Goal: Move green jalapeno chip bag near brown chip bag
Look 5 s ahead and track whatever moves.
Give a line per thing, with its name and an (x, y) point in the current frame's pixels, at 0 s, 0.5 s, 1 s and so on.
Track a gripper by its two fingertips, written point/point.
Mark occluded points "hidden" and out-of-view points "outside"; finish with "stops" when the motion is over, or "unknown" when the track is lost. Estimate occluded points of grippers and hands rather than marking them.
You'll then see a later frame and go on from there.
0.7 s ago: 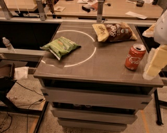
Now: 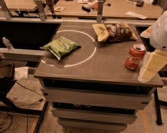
robot gripper: (142, 80)/(141, 35) (129, 85)/(132, 40) (117, 90)/(123, 44) (108, 93)/(116, 48) (108, 93)/(116, 48) (93, 95)/(109, 53) (81, 92)/(101, 53) (70, 87)/(94, 52) (59, 82)/(86, 51) (60, 80)/(87, 50) (63, 74)/(89, 47)

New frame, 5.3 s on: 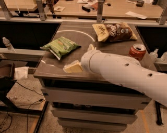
green jalapeno chip bag: (61, 47) (61, 47) (61, 47) (60, 47) (59, 47) (58, 46) (56, 45) (55, 45) (55, 45) (64, 44) (81, 44)
robot gripper: (64, 70)/(91, 45) (59, 63)/(85, 40) (54, 57)/(80, 35) (47, 56)/(71, 34) (45, 58)/(67, 35) (45, 57)/(63, 36) (46, 52)/(60, 39) (48, 50)/(58, 41) (50, 48)/(57, 41) (60, 46)/(67, 40) (77, 45)/(83, 40)

